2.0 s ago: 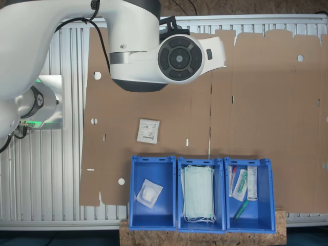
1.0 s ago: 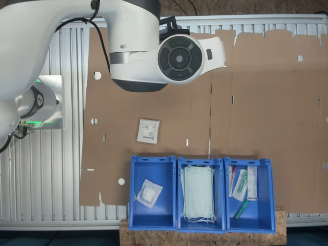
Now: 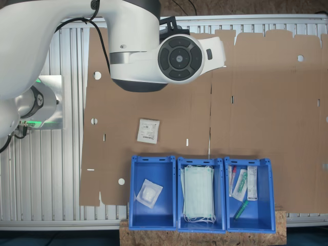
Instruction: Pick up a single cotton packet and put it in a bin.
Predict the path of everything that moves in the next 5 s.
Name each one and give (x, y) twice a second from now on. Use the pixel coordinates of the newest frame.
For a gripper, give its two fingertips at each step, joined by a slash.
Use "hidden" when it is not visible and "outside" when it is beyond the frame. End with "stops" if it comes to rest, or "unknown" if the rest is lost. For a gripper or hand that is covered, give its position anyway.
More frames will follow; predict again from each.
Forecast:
gripper: (198, 61)/(170, 68) (198, 61)/(170, 68) (198, 61)/(170, 68) (198, 61)/(170, 68) (190, 76)/(163, 80) (178, 103)/(153, 107) (167, 127)/(143, 129) (156, 135)/(133, 137) (156, 138)/(133, 140) (159, 140)/(136, 143) (162, 134)/(140, 137)

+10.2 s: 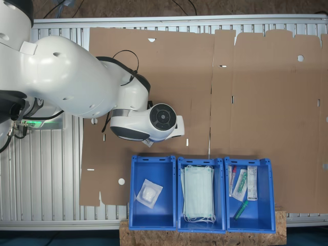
white printed cotton packet: (149, 133) (149, 133) (150, 133) (154, 133) (155, 133) (155, 131) (157, 127) (160, 120) hidden hidden hidden
gripper: (163, 135)/(142, 137) (163, 135)/(142, 137) (163, 135)/(142, 137) (160, 134)/(150, 135) (157, 134)/(154, 134) (157, 134)/(154, 134) (159, 128)/(156, 129) (164, 123)/(161, 124) (166, 122)/(162, 123) (165, 139)/(161, 140) (165, 163)/(161, 164)

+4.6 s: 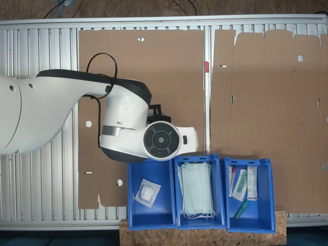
gripper: (165, 144)/(161, 144) (163, 168)/(160, 168) (153, 186)/(149, 186) (149, 192)/(145, 192) (149, 192)/(145, 193) (149, 192)/(145, 193) (156, 191)/(138, 194) (160, 190)/(134, 195) stops

